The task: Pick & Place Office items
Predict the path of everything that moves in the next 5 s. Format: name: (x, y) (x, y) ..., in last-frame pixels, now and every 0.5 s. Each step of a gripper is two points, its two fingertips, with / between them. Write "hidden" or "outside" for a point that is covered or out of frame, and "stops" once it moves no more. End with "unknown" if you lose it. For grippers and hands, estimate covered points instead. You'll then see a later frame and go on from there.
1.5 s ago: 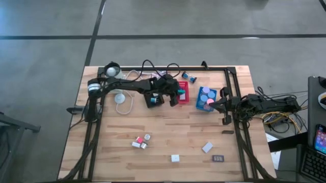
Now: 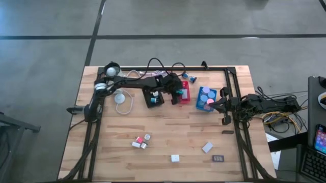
robot's left gripper: (182, 86)/(183, 92) (166, 83)/(166, 86) (137, 86)/(137, 86) (130, 84)/(130, 84) (128, 87)/(128, 87) (126, 88)/(126, 88) (126, 93)/(126, 93) (129, 100)/(129, 100) stops
robot's right gripper: (209, 105)/(209, 105) (209, 105)/(209, 104) (210, 104)/(210, 104) (210, 104)/(210, 104) (210, 104)/(210, 104) (210, 104)/(210, 104) (209, 105)/(209, 105) (206, 107)/(206, 107) (205, 108)/(205, 108) (202, 107)/(202, 107) (190, 115)/(190, 115)

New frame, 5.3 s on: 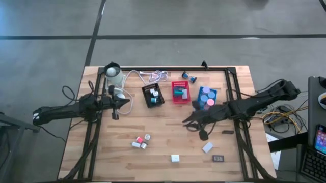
white plug adapter: (175, 158) (175, 158) (175, 158) (175, 158) hidden hidden hidden hidden hidden (172, 137) (192, 113)
robot's right gripper: (183, 125)/(183, 122) (176, 140)/(175, 133) (176, 151)/(174, 143) (176, 155)/(174, 148) (175, 162)/(173, 153) (176, 163)/(174, 154) (177, 163)/(175, 155) (176, 161)/(175, 155) (172, 158)/(171, 152) (172, 143)/(171, 136) (190, 118)/(190, 111)

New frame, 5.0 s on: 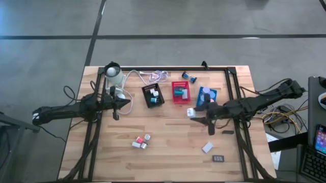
white plug adapter: (192, 113) (204, 100) (207, 100) (211, 99) (211, 101) (210, 101) (206, 97) (193, 92) (178, 91) (165, 93) (159, 97)
robot's right gripper: (190, 118)/(190, 111) (202, 107)/(202, 100) (205, 105)/(205, 99) (209, 103)/(209, 97) (209, 105)/(209, 99) (208, 106)/(208, 100) (204, 102)/(205, 96) (192, 95)/(194, 89) (177, 95)/(178, 90) (165, 96)/(165, 90) (156, 100)/(157, 95)

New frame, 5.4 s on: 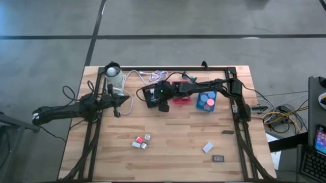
robot's right gripper: (156, 101)/(157, 96) (156, 101)/(156, 96) (156, 102)/(156, 96) (155, 101)/(156, 94) (156, 96)/(155, 90) (181, 90)/(181, 90) (203, 92)/(203, 92) (212, 97)/(212, 97) (214, 99)/(214, 99) (210, 99)/(210, 99) (208, 100)/(208, 100)

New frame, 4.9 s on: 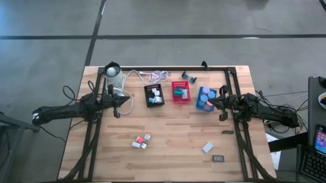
robot's right gripper: (208, 100)/(208, 100) (207, 100)/(207, 100) (207, 101)/(207, 101) (208, 93)/(208, 93) (198, 81)/(198, 81) (192, 72)/(192, 72) (192, 72)/(192, 72) (193, 72)/(195, 70) (192, 78)/(197, 72) (192, 81)/(196, 74) (192, 82)/(195, 75)

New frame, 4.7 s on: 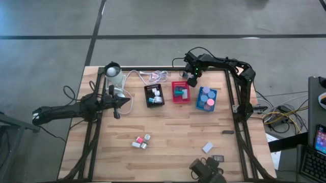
blue hourglass with black ends: (189, 77) (189, 77) (189, 73) (187, 68) (183, 73) (182, 86) (181, 100) (181, 101) (180, 97) (175, 94) (169, 97)
robot's left gripper: (130, 99)/(130, 99) (130, 99)/(130, 99) (130, 99)/(130, 99) (130, 99)/(130, 99) (130, 99)/(130, 99) (130, 103)/(130, 104) (130, 110)/(130, 110) (130, 106)/(130, 106) (135, 98)/(134, 102) (146, 88)/(147, 96) (157, 86)/(157, 99)
robot's right gripper: (192, 82)/(195, 75) (192, 82)/(194, 76) (192, 80)/(194, 76) (191, 71)/(193, 66) (183, 79)/(184, 73) (178, 105)/(178, 99) (180, 106)/(181, 100) (180, 106)/(180, 100) (184, 100)/(185, 94) (182, 96)/(183, 89) (177, 98)/(177, 91)

